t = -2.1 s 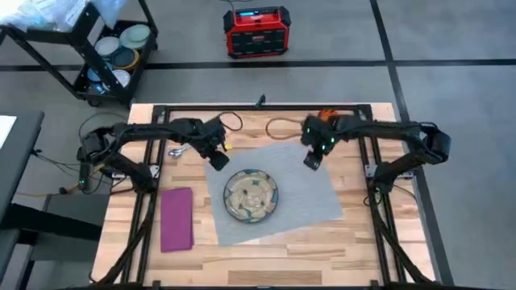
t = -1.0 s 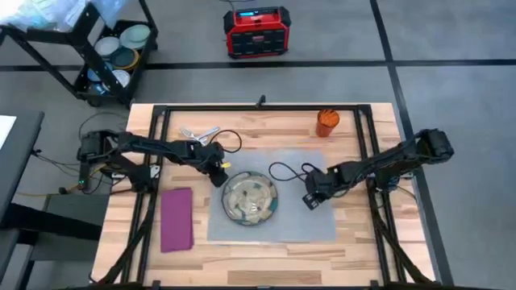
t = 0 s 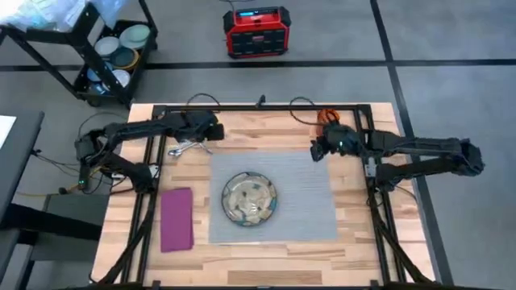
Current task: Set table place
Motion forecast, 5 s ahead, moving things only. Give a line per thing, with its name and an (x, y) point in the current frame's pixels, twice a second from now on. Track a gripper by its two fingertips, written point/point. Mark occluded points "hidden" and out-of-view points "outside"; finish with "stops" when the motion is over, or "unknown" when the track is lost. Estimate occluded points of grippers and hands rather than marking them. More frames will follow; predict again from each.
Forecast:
silver fork: (196, 141) (196, 141) (197, 141) (199, 141) (201, 140) (205, 138) (207, 138) (208, 138) (207, 138) (202, 145) (190, 182)
left gripper: (211, 130)/(205, 143) (207, 136)/(194, 138) (205, 137)/(191, 136) (204, 135)/(191, 137) (204, 133)/(193, 137) (208, 128)/(199, 132) (212, 127)/(206, 131) (212, 130)/(206, 132) (211, 130)/(207, 132) (207, 136)/(203, 137) (194, 168)/(189, 169)
right gripper: (322, 141)/(333, 151) (326, 128)/(336, 139) stops

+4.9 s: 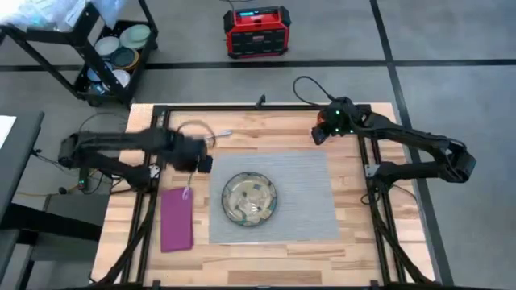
silver fork: (192, 176) (181, 205) (171, 228) (171, 228) (172, 229) (178, 228) (183, 228) (173, 226) (173, 225) (171, 224) (169, 223)
left gripper: (196, 163)/(192, 164) (184, 191)/(180, 191) (175, 213)/(170, 213) (175, 214)/(169, 214) (179, 211)/(168, 213) (189, 206)/(175, 212) (199, 201)/(181, 212) (185, 201)/(172, 212) (179, 201)/(167, 208) stops

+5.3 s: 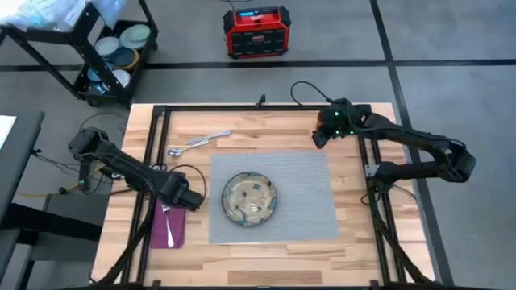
silver table knife: (208, 137) (208, 137) (208, 137) (208, 137) (214, 149) (219, 156) (219, 156) (221, 158) (227, 159) (234, 160) (235, 161)
silver spoon: (187, 148) (187, 148) (187, 148) (187, 148) (191, 160) (195, 171) stops
left gripper: (181, 197)/(167, 205) (202, 150)/(195, 162) (200, 134)/(189, 144) (202, 134)/(189, 142) (212, 133)/(201, 141) (218, 126)/(203, 139) (222, 141)/(208, 150) (224, 148)/(214, 155) (229, 150)/(222, 156) (237, 150)/(229, 156) (241, 151)/(233, 157)
right gripper: (323, 128)/(335, 139) (322, 128)/(333, 138) (315, 127)/(327, 138) (307, 126)/(319, 136) (307, 127)/(319, 137) (307, 127)/(319, 138) stops

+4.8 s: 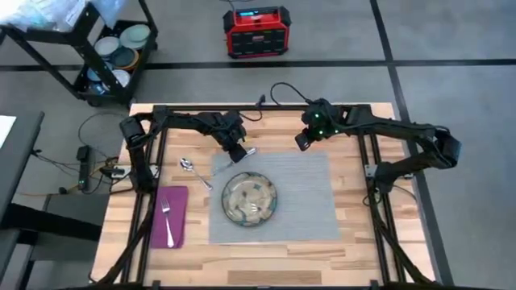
gray placemat: (272, 196) (272, 196) (272, 196) (272, 196) (272, 196) (272, 196) (275, 197) (279, 200) (280, 200) (280, 204) (282, 212)
silver table knife: (235, 160) (236, 163) (238, 164) (238, 164) (238, 164) (239, 163) (248, 160) (261, 157) (264, 157) (270, 160) (278, 164)
left gripper: (239, 150)/(231, 156) (244, 152)/(235, 158) (254, 148)/(242, 155) (231, 130)/(214, 138) (227, 128)/(210, 134) (226, 128)/(209, 134) (226, 128)/(209, 134) (226, 128)/(209, 134) (225, 128)/(208, 134) (225, 129)/(207, 135) (224, 137)/(206, 142)
right gripper: (306, 130)/(318, 141) (306, 130)/(318, 141) (298, 133)/(310, 143) (272, 146)/(285, 155) (262, 149)/(271, 158) (262, 153)/(267, 160) (270, 155)/(273, 160) (279, 155)/(285, 159) (279, 154)/(286, 158) (284, 157)/(288, 161) (291, 162)/(294, 167)

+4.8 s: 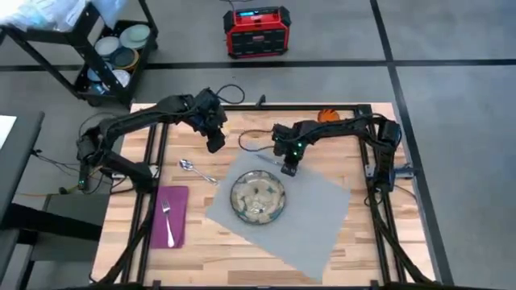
patterned ceramic plate: (258, 197) (259, 197) (260, 198) (254, 207) stops
silver table knife: (277, 164) (280, 166) (283, 168) (263, 167) (264, 167) (264, 167) (266, 167) (269, 167) (272, 168) stops
left gripper: (224, 131)/(206, 137) (225, 147)/(206, 151) (240, 158)/(222, 160) (235, 167)/(215, 170) (237, 159)/(219, 161) (241, 158)/(225, 161) stops
right gripper: (289, 161)/(293, 165) (293, 164)/(297, 169) (298, 172)/(302, 177) (294, 165)/(300, 172) (292, 158)/(300, 166) (288, 160)/(294, 168) (288, 163)/(292, 168) (291, 164)/(294, 169) (293, 166)/(297, 170) (296, 167)/(299, 172) (298, 167)/(302, 172)

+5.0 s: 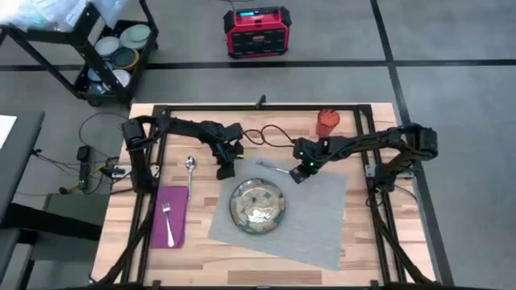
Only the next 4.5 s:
gray placemat: (280, 212) (280, 212) (277, 220) (275, 221) (273, 222) (271, 222) (271, 209) (268, 198) stops
patterned ceramic plate: (257, 206) (257, 206) (252, 209) (251, 208) (250, 207) (249, 207) (248, 206) (245, 196) (245, 196) (246, 201)
silver table knife: (276, 168) (278, 164) (279, 182) (284, 191) (290, 200) (289, 201) (281, 188) (281, 180) (282, 180) (274, 180)
left gripper: (244, 156)/(227, 161) (244, 156)/(227, 161) (244, 156)/(227, 161) (244, 155)/(227, 160) (244, 154)/(227, 158) (243, 153)/(227, 158) (238, 159)/(220, 161) (229, 151)/(213, 155) (231, 144)/(215, 149) (231, 149)/(215, 154)
right gripper: (298, 167)/(302, 172) (298, 169)/(302, 174) (300, 187)/(303, 192) (305, 196)/(309, 200) (311, 204)/(315, 209) (313, 204)/(318, 210) (311, 184)/(316, 190) (310, 174)/(316, 180) (306, 167)/(313, 175) (302, 173)/(307, 180)

